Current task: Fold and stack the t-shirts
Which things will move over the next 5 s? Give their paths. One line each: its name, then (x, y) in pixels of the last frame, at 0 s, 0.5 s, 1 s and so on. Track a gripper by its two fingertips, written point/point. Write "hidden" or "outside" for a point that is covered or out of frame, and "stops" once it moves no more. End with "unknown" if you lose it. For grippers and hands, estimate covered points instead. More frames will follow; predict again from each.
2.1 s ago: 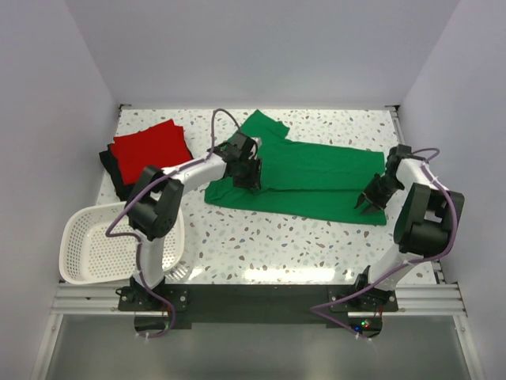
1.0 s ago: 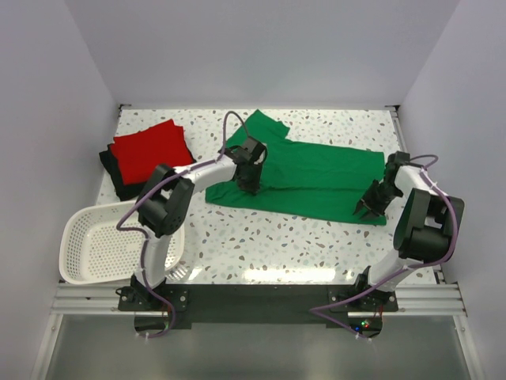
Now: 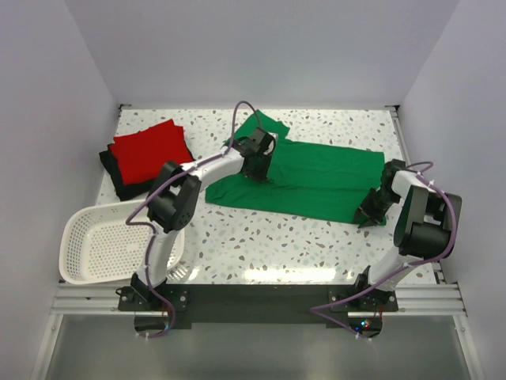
green t-shirt: (296, 174) (296, 174) (296, 174) (296, 174) (296, 174) (296, 174) (296, 174) (296, 174) (293, 187) (291, 201) (288, 212)
robot's left gripper: (263, 181)/(263, 181) (268, 177)/(268, 177) (271, 176)/(271, 176) (273, 178)/(273, 178) (273, 172)/(286, 175) (271, 156)/(286, 155) (240, 173)/(257, 171) (228, 184)/(247, 183) (221, 194)/(240, 193) (221, 217)/(241, 215) (220, 235)/(240, 231)
robot's right gripper: (353, 222)/(358, 226) (353, 222)/(358, 226) (353, 222)/(358, 226) (353, 223)/(358, 227) (353, 223)/(358, 227) (353, 222)/(358, 226) (359, 206)/(365, 210) (356, 208)/(362, 212) (353, 224)/(359, 228) (351, 243)/(357, 248) (353, 248)/(360, 253)

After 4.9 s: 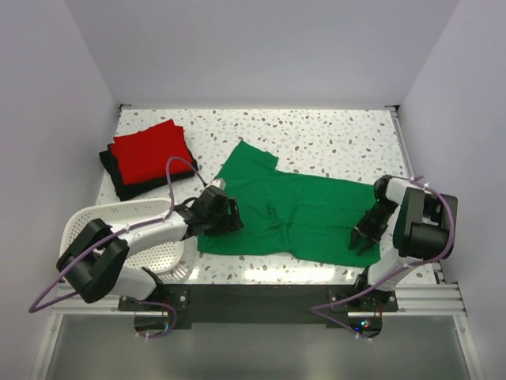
robot's left gripper: (223, 231)/(242, 228) (212, 233)/(234, 229) (220, 183)/(243, 180) (229, 165)/(251, 162) (227, 167)/(249, 163) (227, 167)/(248, 163) (230, 158)/(251, 156) (226, 149)/(241, 149) (229, 147)/(238, 148) (236, 147)/(238, 147) (238, 146)/(238, 146)
robot's right gripper: (351, 248)/(358, 253) (364, 228)/(372, 234) (379, 181)/(387, 186) (374, 176)/(379, 180) (372, 179)/(377, 183) (371, 183)/(376, 186) (373, 183)/(373, 183) stops

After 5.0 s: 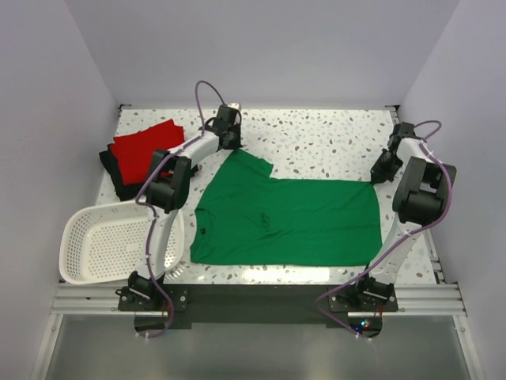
green t-shirt: (284, 218) (285, 210) (287, 202) (287, 204) (287, 208) (288, 212) (288, 215) stops
robot's left gripper: (238, 146)/(238, 146) (236, 134)/(236, 134) (234, 129)/(234, 129) (230, 144)/(230, 144) (228, 164)/(228, 164) (217, 179)/(217, 179) (212, 188)/(212, 188) (212, 202)/(212, 202) (217, 214)/(217, 214) (216, 226)/(224, 228) (212, 214)/(224, 214)
robot's right gripper: (373, 183)/(373, 183) (374, 179)/(374, 179) (376, 169)/(376, 169) (375, 179)/(375, 179) (377, 190)/(377, 190) (382, 192)/(382, 192) (384, 200)/(384, 200) (384, 193)/(394, 199) (346, 182)/(357, 186) (267, 189)/(277, 189) (229, 201)/(238, 199)

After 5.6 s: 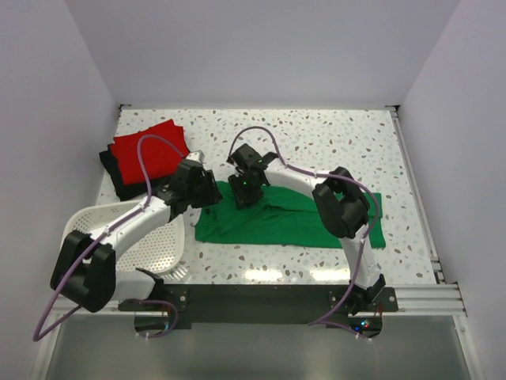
robot's left gripper: (210, 200)/(221, 197) (220, 198)/(232, 195) (223, 201)/(234, 197) (223, 201)/(234, 198) (222, 202)/(234, 198) stops
robot's right gripper: (239, 208)/(246, 205) (248, 212)/(251, 211) (257, 213)/(258, 213) (273, 226)/(275, 225) (269, 219)/(275, 217) (256, 224)/(264, 220) (260, 223)/(266, 221) (266, 224)/(267, 224) (277, 225)/(280, 224) (288, 226)/(295, 223) (255, 210)/(264, 207)

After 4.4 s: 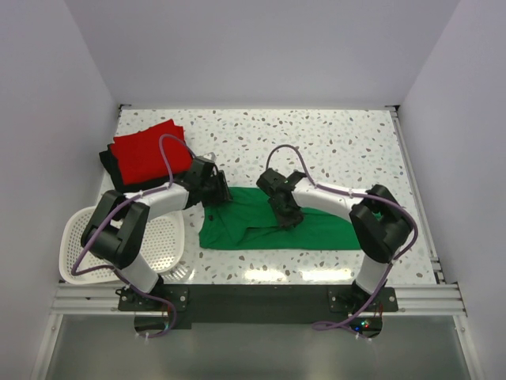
green t-shirt: (293, 219) (293, 219) (293, 219) (293, 219) (293, 219) (293, 218) (296, 213) (293, 207) (290, 203) stops
robot's left gripper: (219, 201)/(232, 198) (219, 201)/(231, 198) (218, 201)/(230, 198) (215, 200)/(228, 198) (223, 188)/(237, 186) (230, 205)/(243, 203) (243, 187)/(256, 184) (249, 159)/(261, 156) (252, 149)/(264, 146) (245, 155)/(258, 151) (244, 173)/(257, 168)
robot's right gripper: (287, 228)/(293, 225) (261, 208)/(270, 205) (265, 222)/(272, 219) (277, 224)/(285, 221) (290, 199)/(299, 197) (304, 204)/(313, 203) (307, 205)/(315, 204) (306, 206)/(315, 206) (305, 204)/(315, 204) (315, 213)/(325, 212) (313, 215)/(323, 215)

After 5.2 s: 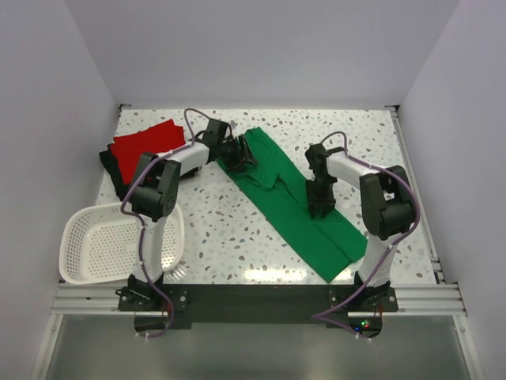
green t-shirt: (292, 203) (288, 200) (272, 193) (265, 190) stops
robot's left gripper: (245, 170)/(257, 164) (246, 151)/(256, 145) (245, 140)/(255, 134) (240, 137)/(252, 132) (244, 140)/(261, 138) (231, 242)/(251, 242) (227, 260)/(243, 258) (232, 262)/(242, 260) (239, 263)/(240, 263) (238, 264)/(238, 264) (235, 265)/(235, 265)
robot's right gripper: (312, 217)/(321, 217) (300, 219)/(309, 221) (277, 217)/(286, 221) (270, 211)/(281, 213) (295, 241)/(307, 241) (298, 257)/(309, 258) (293, 259)/(303, 259) (297, 262)/(303, 262) (299, 265)/(301, 265) stops

